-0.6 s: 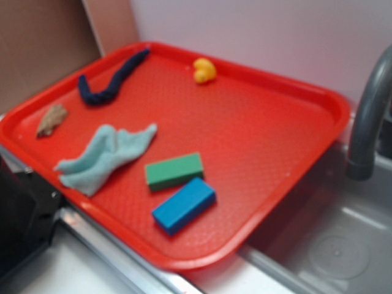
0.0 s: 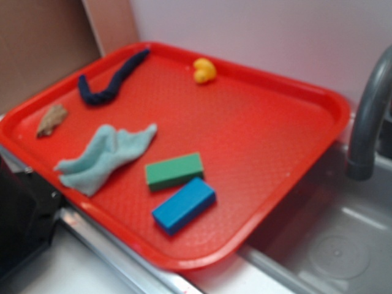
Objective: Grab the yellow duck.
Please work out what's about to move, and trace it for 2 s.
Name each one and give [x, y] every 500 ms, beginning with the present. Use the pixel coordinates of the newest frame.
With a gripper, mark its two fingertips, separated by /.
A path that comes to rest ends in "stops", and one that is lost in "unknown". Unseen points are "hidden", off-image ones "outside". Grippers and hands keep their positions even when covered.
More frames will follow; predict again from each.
yellow rubber duck: [204, 70] [204, 70] [204, 70] [193, 65] [132, 23]
black robot gripper: outside [124, 46]/[149, 60] [192, 71]/[214, 82] [185, 65]/[201, 74] [123, 22]/[141, 29]

